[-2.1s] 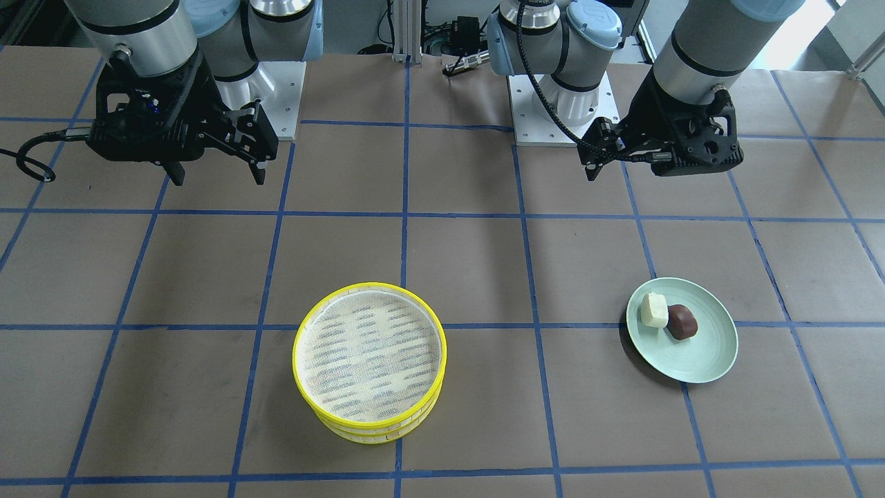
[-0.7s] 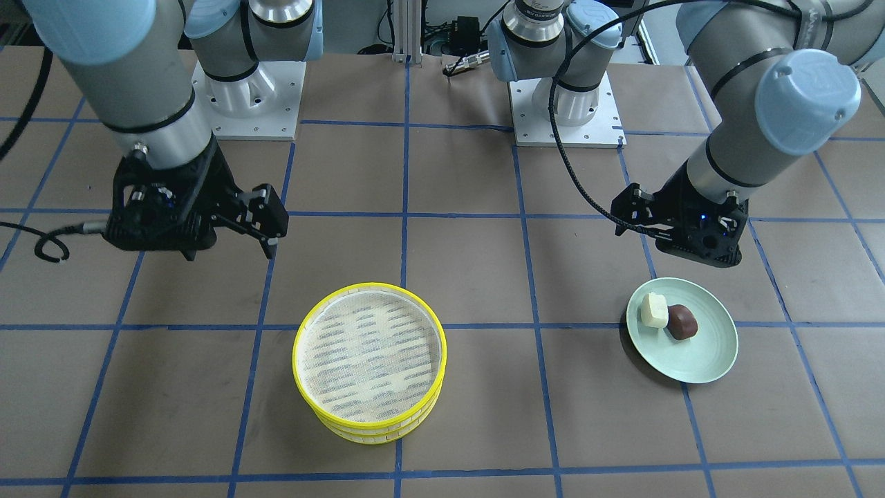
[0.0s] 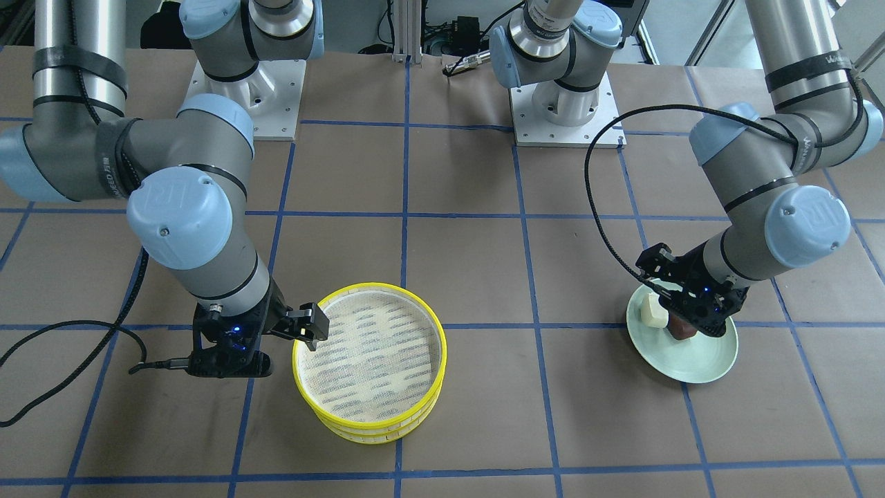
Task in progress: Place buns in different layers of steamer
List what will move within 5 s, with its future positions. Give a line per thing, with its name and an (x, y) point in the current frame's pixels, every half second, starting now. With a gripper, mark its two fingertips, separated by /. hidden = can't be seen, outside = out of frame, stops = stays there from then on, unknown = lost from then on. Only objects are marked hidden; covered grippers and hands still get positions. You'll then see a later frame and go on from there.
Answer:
yellow-rimmed steamer layer: (369, 358) (369, 358) (369, 358) (362, 356) (339, 350) (316, 343) (241, 319) (175, 297) (175, 295) (174, 292) (190, 296)
white bun: (654, 310) (654, 310) (654, 310) hidden hidden hidden hidden (570, 312) (495, 333) (419, 354) (394, 364)
robot's left gripper: (689, 306)/(643, 277) (683, 322)/(648, 296) (679, 327)/(648, 304) (676, 331)/(649, 310) (666, 327)/(654, 317) (671, 322)/(669, 320) (654, 309)/(651, 308) (576, 312)/(573, 311) (480, 332)/(478, 330) (413, 360)/(411, 359) (393, 363)/(389, 361)
robot's right gripper: (310, 343)/(249, 343) (323, 357)/(267, 356) (318, 359)/(279, 358) (305, 359)/(295, 359) (302, 359)/(296, 359) (276, 346)/(270, 346) (151, 317)/(144, 318) (88, 295)/(81, 296) (92, 294)/(85, 295) stops

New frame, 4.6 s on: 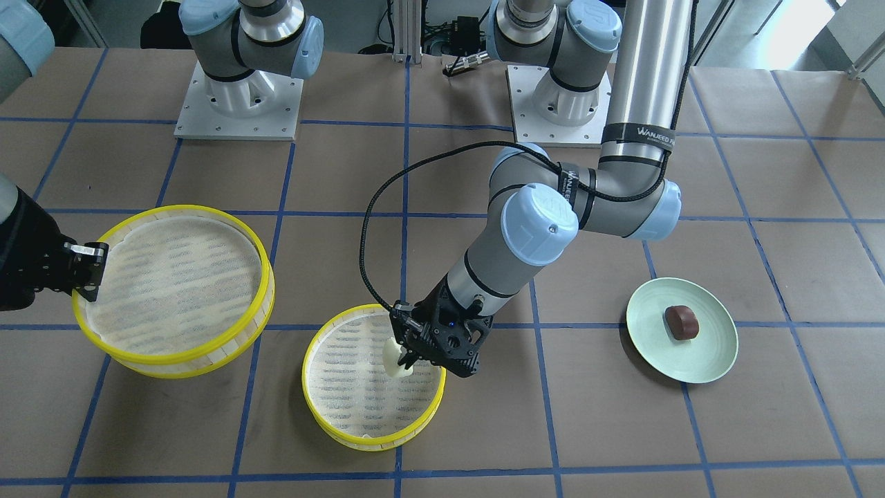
yellow-rimmed steamer layer: (174, 292) (196, 298) (219, 304) (244, 312) (319, 349) (368, 372) (368, 370) (368, 369) stops
white bun: (397, 360) (393, 366) (388, 372) (384, 378) hidden hidden hidden hidden hidden hidden hidden
robot's left gripper: (405, 364)/(403, 363) (394, 362)/(380, 356) (453, 357)/(395, 339) (598, 326)/(535, 317) (713, 304)/(652, 300) (726, 291)/(678, 293) (703, 298)/(662, 305) (701, 309)/(661, 317) (694, 316)/(662, 322) (684, 319)/(674, 321) (686, 315)/(680, 316)
robot's right gripper: (95, 295)/(88, 295) (96, 295)/(89, 295) (98, 294)/(92, 294) (171, 308)/(164, 308) (270, 341)/(264, 341) (303, 357)/(298, 356) stops

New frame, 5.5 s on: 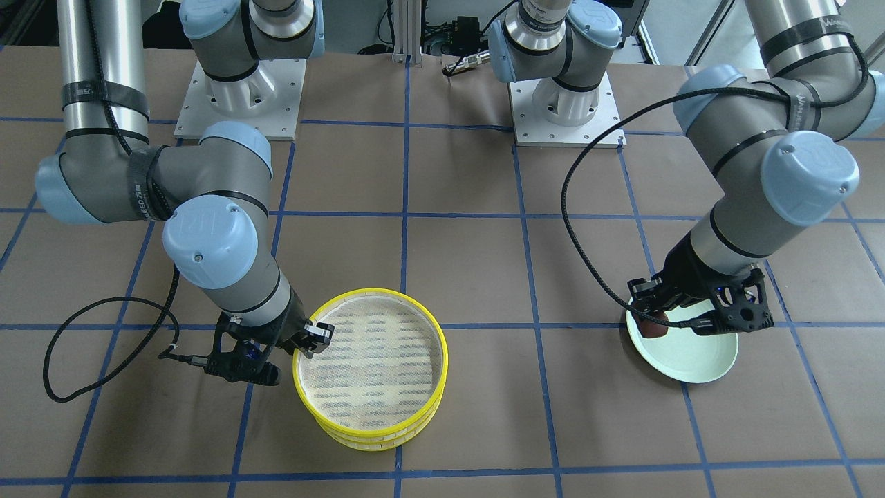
dark brown bun: (653, 324) (629, 321) (517, 323) (448, 335) (384, 346) (378, 353) (372, 360) stops
robot's left gripper: (647, 315)/(640, 316) (596, 313)/(589, 313) (505, 315)/(498, 315) (412, 328)/(405, 328) (382, 343)/(374, 342) (401, 346)/(351, 340) (413, 341)/(352, 335) (525, 298)/(462, 294) (627, 218)/(563, 218) (659, 192)/(596, 195) (659, 193)/(595, 196)
robot's right gripper: (310, 351)/(295, 348) (322, 344)/(269, 335) (272, 279)/(209, 273) (239, 226)/(168, 221) (238, 223)/(168, 219) stops

